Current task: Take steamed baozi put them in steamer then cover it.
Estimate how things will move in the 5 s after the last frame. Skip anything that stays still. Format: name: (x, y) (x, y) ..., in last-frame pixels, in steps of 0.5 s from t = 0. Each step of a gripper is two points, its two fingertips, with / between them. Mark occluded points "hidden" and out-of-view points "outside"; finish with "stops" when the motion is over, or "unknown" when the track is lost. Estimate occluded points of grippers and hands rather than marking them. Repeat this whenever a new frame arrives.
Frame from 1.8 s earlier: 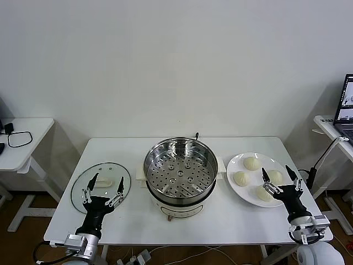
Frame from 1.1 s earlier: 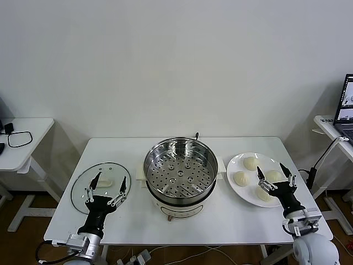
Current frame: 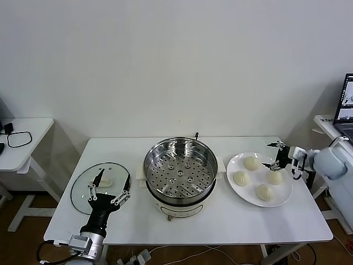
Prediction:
white steamed baozi: (252, 163) (252, 163) (252, 163) (251, 163) (251, 163) (251, 163) (257, 149) (235, 134) (208, 136) (188, 147) (178, 153)
robot's left gripper: (102, 169)/(129, 174) (103, 169)/(129, 174) (103, 170)/(130, 175) (104, 170)/(131, 175) (104, 170)/(130, 175) (104, 170)/(130, 175) (104, 169)/(130, 174) (101, 168)/(128, 173) (96, 169)/(123, 173) (95, 171)/(122, 175) (95, 172)/(122, 176)
robot's right gripper: (270, 147)/(267, 165) (264, 149)/(265, 166) (257, 154)/(259, 170) (257, 155)/(259, 171) (255, 155)/(256, 171) (255, 154)/(257, 168) (258, 133)/(263, 147) (226, 121)/(240, 132) (193, 135)/(211, 140) (178, 148)/(194, 150) (171, 151)/(186, 153)

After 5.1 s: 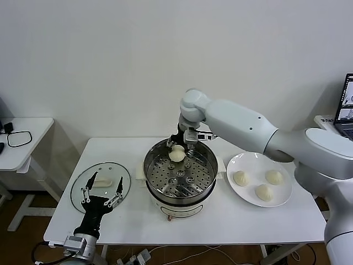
white steamed baozi: (241, 178) (241, 178) (241, 178) (241, 178) (241, 178) (241, 178) (241, 178) (241, 178) (247, 171) (247, 159) (220, 154)
robot's right gripper: (170, 152)/(186, 154) (171, 149)/(190, 152) (210, 134)/(228, 148) (243, 151)/(254, 169) (247, 162)/(253, 179) (244, 168)/(249, 185) (242, 169)/(246, 186) (242, 171)/(246, 185) (248, 165)/(251, 179) (245, 149)/(249, 165) (215, 147)/(219, 164)

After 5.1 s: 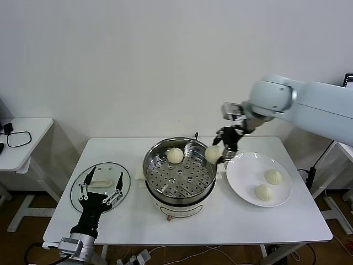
white steamed baozi: (213, 154) (177, 157) (162, 168) (160, 173) stops
white steamed baozi: (265, 192) (265, 192) (265, 192) (265, 192) (265, 192) (265, 192) (265, 192) (265, 192) (264, 192) (264, 191) (263, 174)
robot's right gripper: (208, 146)/(211, 164) (175, 151)/(178, 168) (162, 161)/(165, 177) (162, 158)/(166, 178) (208, 148)/(214, 168) (253, 167)/(261, 186) (268, 177)/(274, 195) (267, 181)/(273, 200) (265, 183)/(271, 202) (265, 184)/(269, 199) (260, 161)/(266, 177)

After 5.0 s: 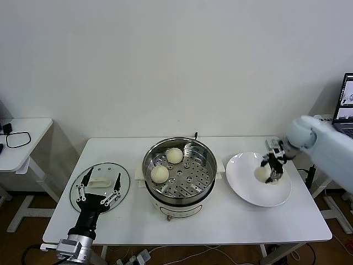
white steamed baozi: (263, 174) (235, 142) (201, 142) (183, 167) (179, 182) (178, 188) stops
robot's left gripper: (91, 168)/(119, 173) (89, 167)/(117, 172) (88, 167)/(116, 172) (88, 168)/(115, 173) (87, 169)/(114, 174) (85, 170)/(112, 174) (84, 170)/(111, 175) (86, 169)/(114, 174) (90, 169)/(118, 175) stops
robot's right gripper: (260, 161)/(266, 177) (227, 129)/(240, 144) (190, 142)/(208, 148) (174, 167)/(193, 170) (171, 182)/(190, 183) (169, 187)/(190, 188) (174, 172)/(198, 176) (223, 146)/(240, 163) (268, 152)/(278, 171) (280, 160)/(288, 178) (277, 165)/(283, 183)

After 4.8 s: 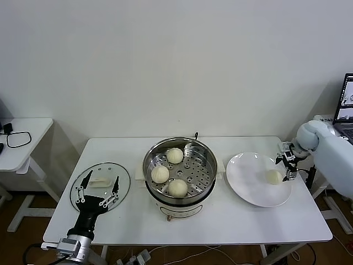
white steamed baozi: (274, 177) (274, 177) (274, 177) (275, 173) (276, 167) (268, 155) (230, 151) (204, 156) (197, 160) (194, 165) (194, 167)
robot's right gripper: (279, 164)/(285, 182) (276, 167)/(281, 185) (276, 168)/(281, 185) (276, 170)/(281, 185) (278, 163)/(282, 178) (265, 146)/(269, 163) (229, 144)/(234, 162) (205, 148)/(211, 165) (197, 153)/(203, 169) (195, 157)/(200, 172) (195, 152)/(201, 170)

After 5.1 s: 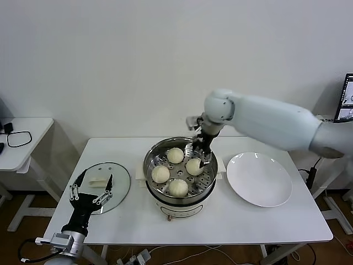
robot's left gripper: (85, 169)/(111, 174) (86, 166)/(113, 171) (85, 162)/(112, 166) (86, 160)/(112, 164) (84, 165)/(111, 171) (85, 175)/(102, 187) (91, 178)/(99, 191) (92, 171)/(98, 184) (93, 167)/(99, 180) (95, 162)/(101, 175) (98, 165)/(101, 173)
robot's right gripper: (197, 149)/(203, 167) (209, 135)/(210, 156) (226, 105)/(211, 122) (245, 129)/(223, 138) (258, 162)/(234, 164) (262, 174)/(238, 173) (263, 177)/(239, 176) (263, 179)/(239, 178) (264, 180)/(239, 179) stops

